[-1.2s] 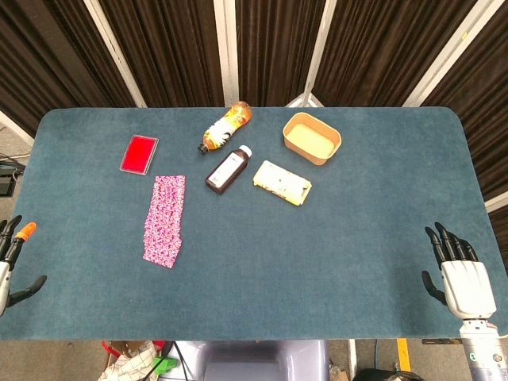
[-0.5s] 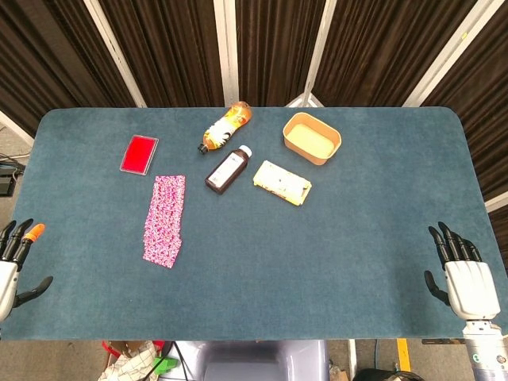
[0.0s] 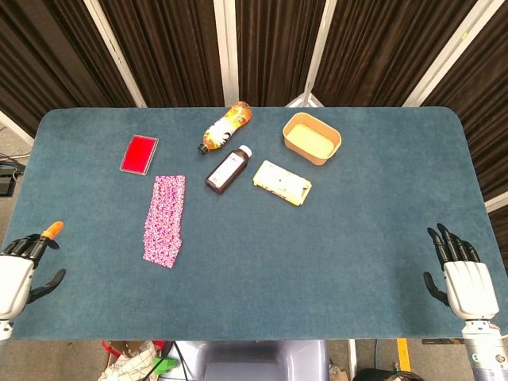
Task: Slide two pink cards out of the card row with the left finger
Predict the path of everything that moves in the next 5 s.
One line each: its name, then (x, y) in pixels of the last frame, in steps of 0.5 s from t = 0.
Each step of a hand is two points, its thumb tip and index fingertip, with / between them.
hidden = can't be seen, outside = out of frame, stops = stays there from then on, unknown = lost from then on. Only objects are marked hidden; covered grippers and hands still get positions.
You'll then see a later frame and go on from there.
pink patterned card: (162, 253) (162, 253) (162, 253) (162, 253) (162, 253) (160, 256) (157, 264) (157, 271) (155, 276) stops
left robot hand: (64, 271)/(61, 223) (93, 260)/(111, 231) (123, 267)/(141, 244) (140, 269)/(157, 250) (144, 273)/(159, 253) (142, 276)/(157, 257) (140, 284)/(155, 264) (139, 292)/(155, 272) (137, 297)/(153, 277) (136, 293)/(153, 273) (137, 280)/(153, 259)
right robot hand: (425, 273)/(429, 229) (425, 273)/(428, 229) (427, 273)/(431, 228) (430, 272)/(435, 227) (432, 271)/(437, 227) stops

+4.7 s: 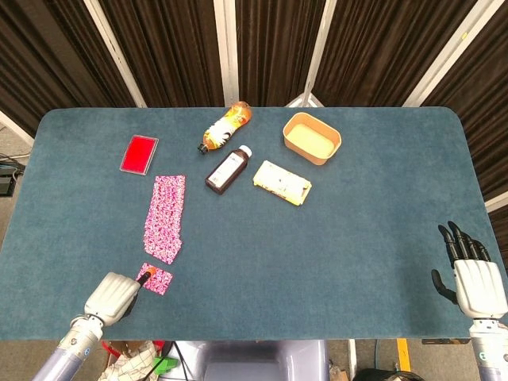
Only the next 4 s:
pink patterned card: (163, 248) (163, 248) (163, 248) (161, 248) (145, 249) (129, 249) (114, 249) stops
left robot hand: (136, 291)/(153, 270) (138, 273)/(153, 252) (143, 267)/(157, 247) (141, 268)/(156, 248) (127, 269)/(141, 249) (112, 270)/(125, 249) (98, 270)/(110, 248) (96, 270)/(108, 244) (87, 277)/(97, 238)

